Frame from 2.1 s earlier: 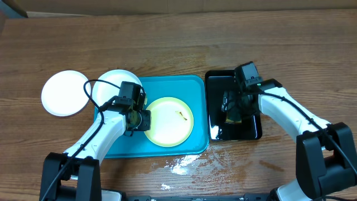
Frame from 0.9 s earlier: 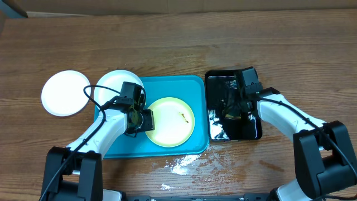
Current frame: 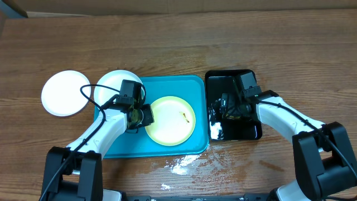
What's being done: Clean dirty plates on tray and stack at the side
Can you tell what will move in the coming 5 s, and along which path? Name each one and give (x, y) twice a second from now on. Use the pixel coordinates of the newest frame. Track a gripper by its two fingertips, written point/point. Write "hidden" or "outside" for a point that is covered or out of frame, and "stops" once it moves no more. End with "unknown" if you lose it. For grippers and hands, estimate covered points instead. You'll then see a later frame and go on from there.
yellow plate: (170, 121) (171, 120) (172, 107) (173, 112) (173, 116) (171, 116) (171, 116) (170, 115) (170, 113) (170, 114) (174, 114)
green and yellow sponge: (233, 113) (231, 112) (231, 113) (231, 113) (231, 113) (231, 113) (231, 112) (230, 102) (229, 93) (227, 93) (224, 91)
robot's right gripper: (224, 107)/(249, 108) (227, 106)/(243, 107) (225, 104)/(242, 105) (226, 106)/(242, 106) (226, 106)/(242, 107) (229, 105)/(238, 106) (229, 109)/(241, 110) (237, 97)/(237, 97) (234, 93)/(234, 93) (234, 91)/(235, 91) (230, 91)/(231, 91)

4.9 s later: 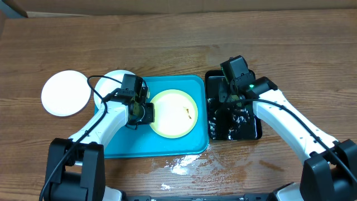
green and yellow sponge: (225, 92) (220, 87) (191, 94) (182, 97) (180, 99) (177, 101) (175, 102) (177, 102) (178, 102) (180, 104) (182, 106)
robot's right gripper: (231, 91)/(231, 91) (225, 91)/(226, 91) (188, 93)/(188, 93) (184, 89)/(184, 89) (183, 91)/(184, 91) (185, 93)/(185, 93) (176, 98)/(176, 98) (177, 93)/(177, 93) (182, 98)/(182, 98) (183, 103)/(184, 102) (184, 106)/(185, 106)

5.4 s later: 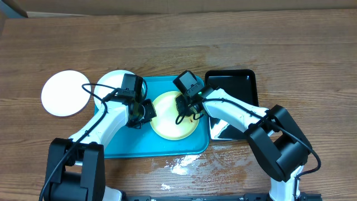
yellow plate: (174, 116) (174, 115) (174, 115) (174, 113) (174, 108) stops
green and yellow sponge: (184, 107) (185, 111) (186, 116) (186, 116) (189, 108) (190, 107) (188, 111) (187, 114) (185, 116) (172, 113) (198, 101)
black water tub: (233, 105) (233, 105) (233, 105) (235, 105) (238, 105) stops
robot's right gripper: (186, 110)/(187, 109) (188, 112)/(189, 112) (190, 116)/(191, 117) (187, 124)/(188, 124) (189, 110)/(189, 111) (192, 110)/(192, 110) (189, 114)/(189, 114) (187, 114)/(187, 114) (187, 118)/(187, 118) (170, 117)/(170, 117) (189, 104)/(189, 104)

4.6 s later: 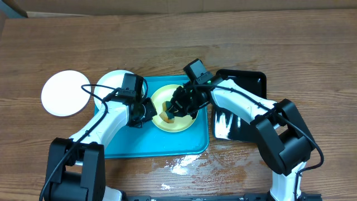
yellow plate: (174, 108) (174, 108) (174, 109) (175, 111) (175, 112) (175, 112) (172, 106) (166, 99) (169, 92) (176, 87) (171, 84)
green and yellow sponge: (168, 112) (206, 98) (215, 99) (224, 100) (233, 102) (226, 102) stops
black water tub: (240, 106) (240, 106) (240, 106) (240, 106) (240, 106) (233, 105) stops
robot's left gripper: (150, 116)/(150, 116) (150, 116)/(150, 116) (150, 116)/(150, 116) (150, 116)/(150, 116) (150, 116)/(150, 116) (150, 116)/(150, 116) (147, 113)/(147, 113) (141, 98)/(141, 98) (144, 88)/(144, 88) (161, 84)/(161, 84) (159, 82)/(159, 82)
robot's right gripper: (167, 115)/(167, 116) (203, 101)/(203, 101) (242, 105)/(242, 105) (227, 101)/(242, 100) (217, 96)/(229, 95) (209, 96)/(223, 93) (222, 87)/(240, 87) (237, 94)/(257, 97) stops

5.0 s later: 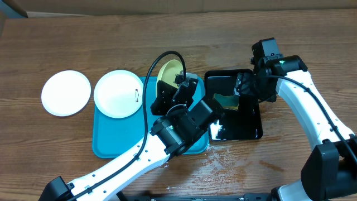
yellow plate: (171, 84) (172, 102) (121, 94) (81, 114) (54, 145) stops
white plate with brown smear: (119, 94) (119, 94) (119, 93) (120, 92) (120, 93) (120, 93) (120, 93) (120, 95) (120, 99) (121, 103) (121, 103)
robot's left gripper: (159, 82)/(159, 82) (155, 85)/(155, 85) (109, 78)/(109, 78) (33, 99)/(33, 98) (59, 124)/(62, 115) (77, 127)/(81, 120) (99, 96)/(109, 89) (97, 98)/(107, 94) (116, 99)/(122, 96) (102, 95)/(103, 94) (95, 101)/(101, 98)

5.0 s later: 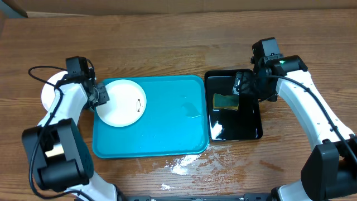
white plate with brown smear: (121, 103) (145, 100) (161, 99) (165, 99) (165, 99) (165, 99) (165, 99) (165, 99) (165, 100) stops
robot's left gripper: (95, 101)/(101, 98) (118, 103)/(122, 101) (140, 105)/(149, 104) (137, 106)/(148, 105) (137, 106)/(148, 105) (136, 105)/(148, 104) (136, 105)/(148, 104) (136, 106)/(148, 104) (140, 105)/(142, 105) (141, 102)/(145, 101) (141, 101)/(148, 100)
robot's right gripper: (236, 92)/(260, 96) (236, 92)/(260, 95) (228, 92)/(254, 93) (225, 105)/(242, 92) (224, 112)/(232, 95) (229, 114)/(234, 108) (227, 111)/(236, 109) (225, 102)/(241, 102) (225, 100)/(238, 99) (225, 95)/(235, 94) (225, 104)/(240, 104)

